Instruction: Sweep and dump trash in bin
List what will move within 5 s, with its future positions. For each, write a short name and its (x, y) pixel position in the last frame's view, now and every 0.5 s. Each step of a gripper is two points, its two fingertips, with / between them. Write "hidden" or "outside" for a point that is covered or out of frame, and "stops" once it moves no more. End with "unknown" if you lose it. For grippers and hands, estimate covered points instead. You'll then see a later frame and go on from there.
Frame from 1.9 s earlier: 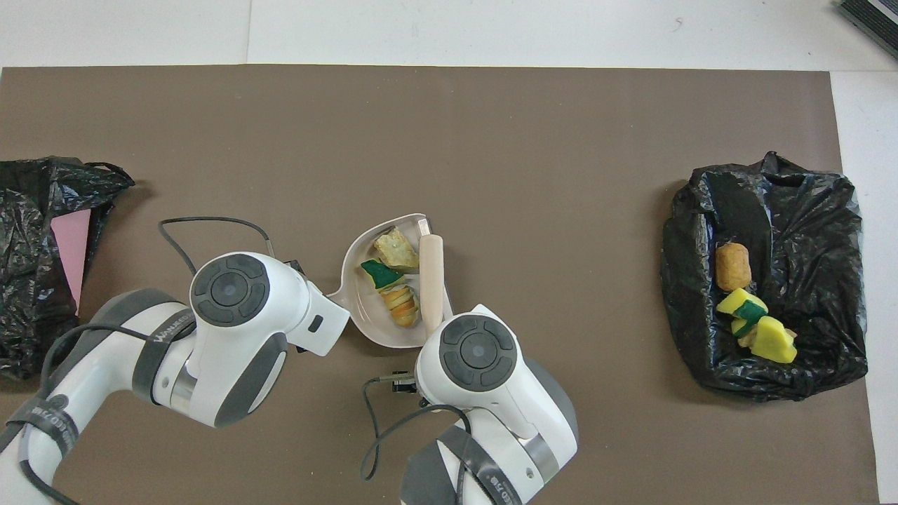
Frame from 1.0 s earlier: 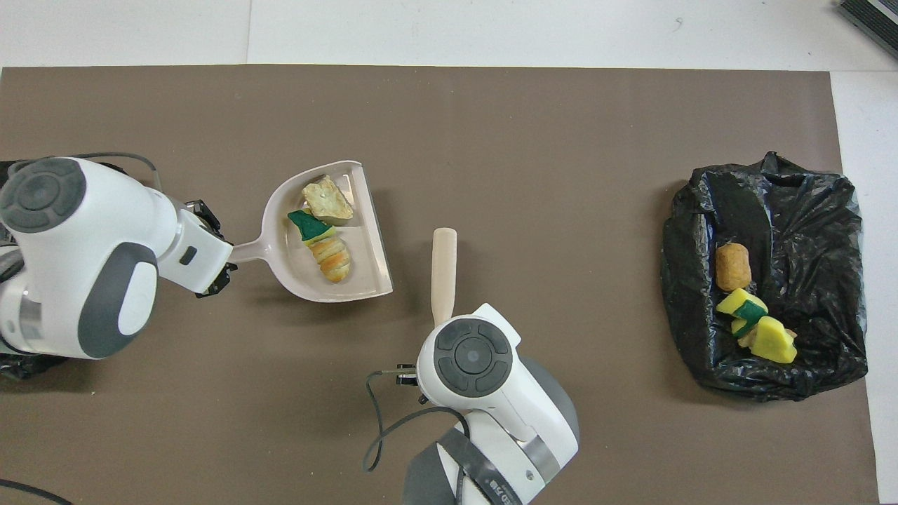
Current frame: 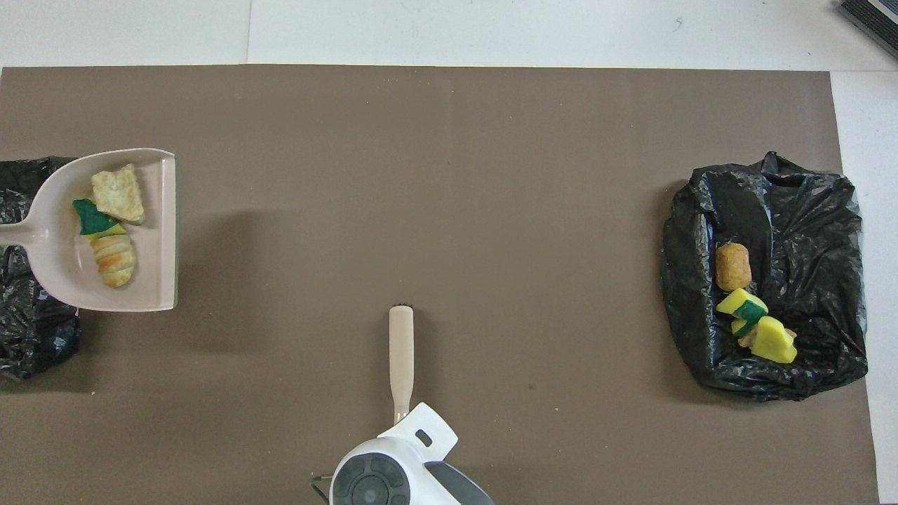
beige dustpan: (90, 230) (2, 263) (0, 260) hidden hidden hidden (0, 252) (22, 238) (91, 228) (179, 218) (227, 203)
beige hand brush: (401, 398) (404, 423) (419, 433) (424, 426) (421, 419) stops
pale bread chunk: (118, 194) (8, 228) hidden hidden (14, 275) (13, 272) (13, 272) hidden (13, 272) hidden hidden
striped croissant piece: (114, 257) (2, 287) hidden hidden (14, 220) (21, 219) (21, 219) hidden (21, 219) hidden hidden
robot's left gripper: outside outside outside outside outside outside outside outside outside (105, 293)/(87, 278) (173, 290)/(151, 281)
robot's right gripper: (411, 459)/(395, 459) (413, 484)/(397, 485) (431, 498)/(415, 499) (436, 489)/(419, 490) (440, 479)/(421, 481) (450, 436)/(406, 435) (510, 323)/(454, 311) (637, 250)/(570, 242) (707, 238)/(631, 232) (715, 234)/(639, 227) (740, 226)/(663, 216)

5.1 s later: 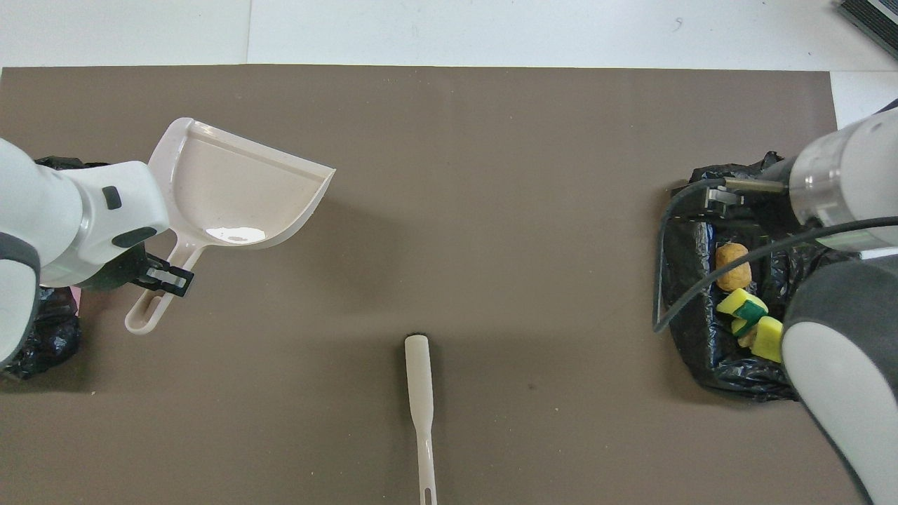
beige dustpan: (234, 201) (286, 188) (347, 191) (395, 210) (398, 219) stops
robot's left gripper: (183, 286)/(161, 278) (250, 264)/(229, 259) (348, 258)/(329, 256) (403, 268)/(385, 269) (414, 260)/(365, 267) (365, 219)/(309, 231) (266, 198)/(204, 208) (171, 191)/(101, 202) (153, 202)/(81, 208) (154, 211)/(81, 216) (145, 212)/(69, 212)
robot's right gripper: (756, 225)/(678, 214) (815, 240)/(734, 228) (813, 240)/(734, 229) (821, 237)/(742, 230) stops

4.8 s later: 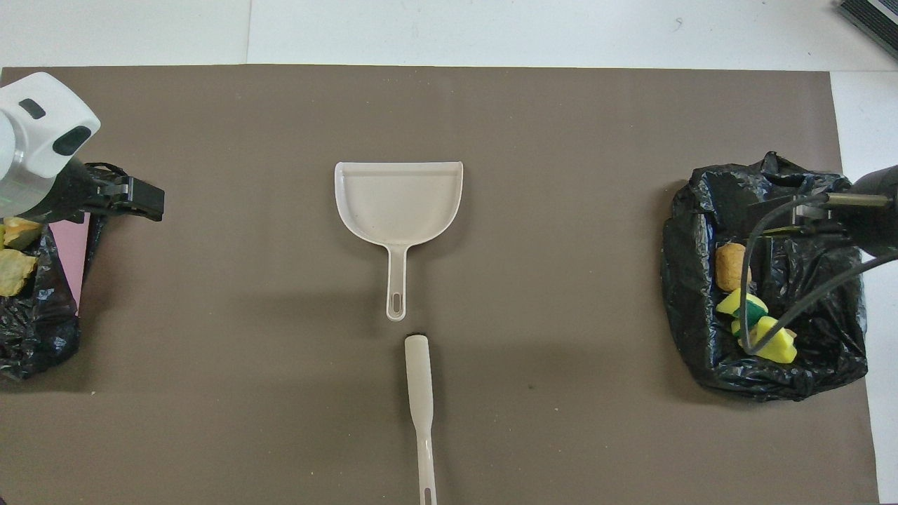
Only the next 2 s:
robot's left gripper: (154, 212)/(80, 214) (125, 219)/(48, 216) (122, 214)/(44, 210) (131, 218)/(54, 214) (131, 221)/(55, 217)

